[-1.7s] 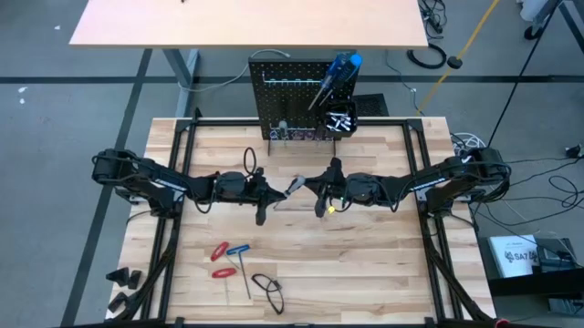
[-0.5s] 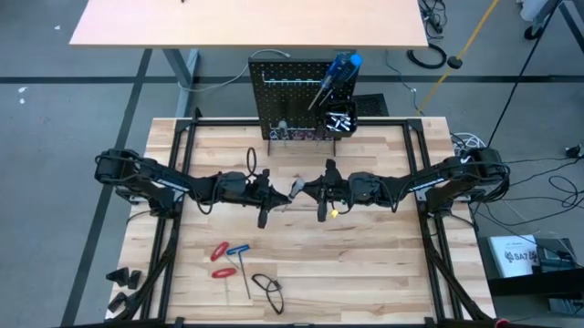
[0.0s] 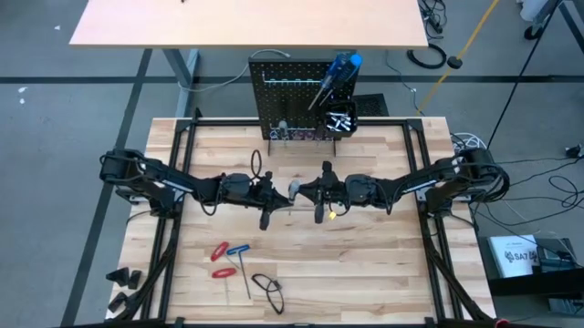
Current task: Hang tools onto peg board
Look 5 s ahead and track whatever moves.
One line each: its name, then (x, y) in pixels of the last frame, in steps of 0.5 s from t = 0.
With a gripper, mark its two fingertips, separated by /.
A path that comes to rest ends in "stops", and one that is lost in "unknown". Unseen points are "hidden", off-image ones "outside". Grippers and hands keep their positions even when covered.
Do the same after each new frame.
grey T-handle hex key: (293, 194) (287, 175) (281, 155) (260, 123) (258, 116) (260, 114) (262, 113) (263, 112) (269, 115) (274, 118) (277, 122)
robot's left gripper: (293, 203)/(293, 203) (293, 196)/(293, 197) (285, 169)/(285, 169) (271, 130)/(271, 131) (267, 129)/(267, 129) (268, 125)/(269, 125) (270, 124)/(270, 125) (269, 121)/(269, 121) (274, 127)/(274, 128) (276, 132)/(276, 133) (276, 133)/(278, 136)
robot's right gripper: (294, 189)/(294, 189) (298, 184)/(298, 184) (304, 180)/(304, 180) stops

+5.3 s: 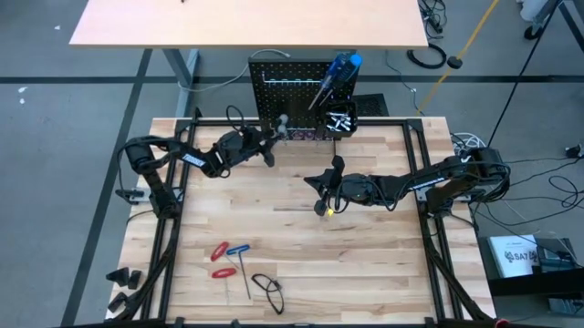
grey T-handle hex key: (280, 125) (278, 136) stops
robot's left gripper: (275, 133)/(280, 138) (274, 135)/(281, 145) (272, 137)/(279, 149) (266, 135)/(274, 148) (272, 137)/(280, 152) (275, 146)/(277, 149) (284, 140)/(284, 140) (291, 131)/(291, 131) (285, 124)/(285, 124) stops

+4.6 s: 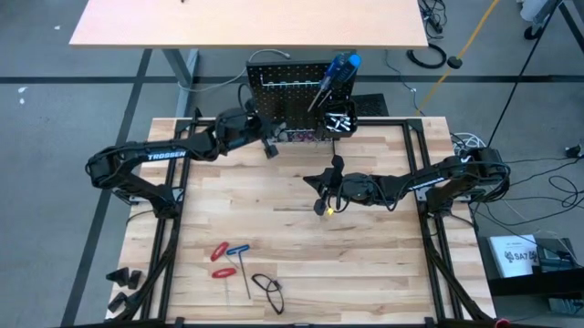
robot's left gripper: (284, 120)/(284, 120) (286, 123)/(286, 123) (284, 124)/(284, 124) (277, 121)/(277, 121) (273, 124)/(273, 124) (268, 123)/(269, 124) (261, 127)/(264, 133) (253, 192)/(252, 197) (237, 240)/(236, 246) (245, 260)/(243, 266) (256, 267)/(253, 273)
robot's right gripper: (303, 178)/(303, 178) (303, 178)/(303, 178) (304, 178)/(304, 178) (304, 178)/(304, 178) (304, 179)/(304, 179) (304, 179)/(304, 179) (304, 179)/(304, 179) (304, 179)/(304, 179) (302, 187)/(302, 187) (306, 190)/(306, 190) (309, 195)/(309, 195)

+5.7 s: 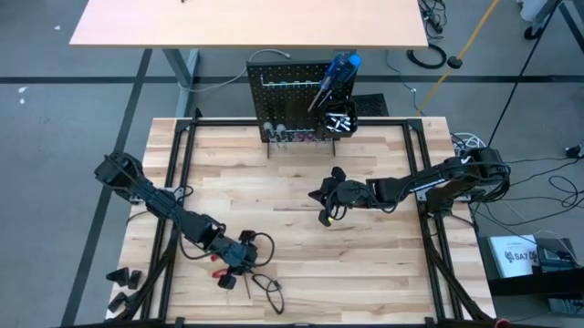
blue T-handle hex key: (241, 262) (241, 262) (241, 262) (241, 262) (241, 262) (253, 246) (263, 220) (265, 211) (267, 212) stops
robot's left gripper: (256, 268)/(253, 274) (234, 263)/(235, 268) (242, 260)/(246, 263) (240, 263)/(244, 265) (239, 263)/(243, 266) (250, 239)/(254, 242) (258, 209)/(262, 212) (264, 200)/(267, 203) (262, 204)/(263, 204) (270, 201)/(271, 201) (269, 206)/(270, 207)
robot's right gripper: (309, 194)/(309, 194) (309, 195)/(309, 195) (309, 195)/(309, 195) (310, 202)/(310, 202) (309, 208)/(309, 208) stops

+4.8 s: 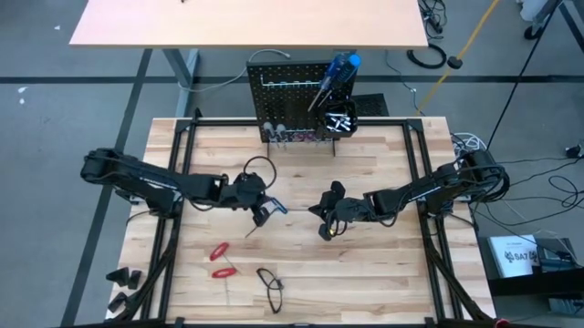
blue T-handle hex key: (271, 214) (271, 214) (271, 214) (271, 214) (272, 214) (272, 215) (272, 216) (273, 216) (276, 216) (287, 215) (296, 214)
robot's left gripper: (271, 198)/(271, 198) (268, 211)/(270, 216) (267, 213)/(271, 219) (268, 213)/(268, 215) (269, 211)/(269, 211) (271, 211)/(271, 212) (269, 213)/(271, 218) (268, 215)/(269, 218) (270, 215)/(270, 215) (279, 214)/(279, 214) (292, 211)/(292, 211)
robot's right gripper: (309, 209)/(309, 209) (308, 209)/(308, 209) (308, 209)/(308, 209) (308, 209)/(308, 209) (307, 209)/(307, 209) (307, 209)/(307, 209) (307, 209)/(307, 209) (307, 209)/(307, 209) (307, 209)/(307, 209) (315, 220)/(315, 220) (291, 223)/(291, 220)

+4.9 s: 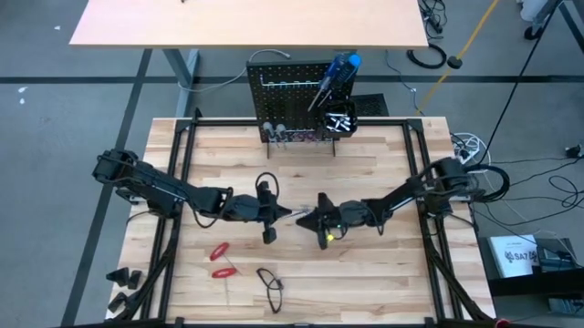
blue T-handle hex key: (297, 214) (294, 213) (292, 212) (292, 214) (293, 216) (293, 219) (293, 219) (290, 221) (287, 227) (287, 231) (287, 231)
robot's left gripper: (291, 211)/(291, 211) (284, 211)/(284, 212) (271, 220)/(273, 226) (272, 222)/(273, 225) (276, 222)/(276, 222) (278, 219)/(278, 219) (275, 225)/(276, 229) (274, 228)/(275, 231) (274, 230)/(274, 231) (278, 232)/(278, 232) (278, 224)/(279, 229)
robot's right gripper: (297, 223)/(297, 222) (293, 223)/(295, 213) (294, 219)/(295, 211) (296, 217)/(296, 209) (298, 217)/(299, 210) (299, 224)/(298, 215) (294, 222)/(293, 214) (288, 226)/(287, 217) (284, 231)/(282, 223) (284, 232)/(283, 224) (286, 228)/(286, 228)

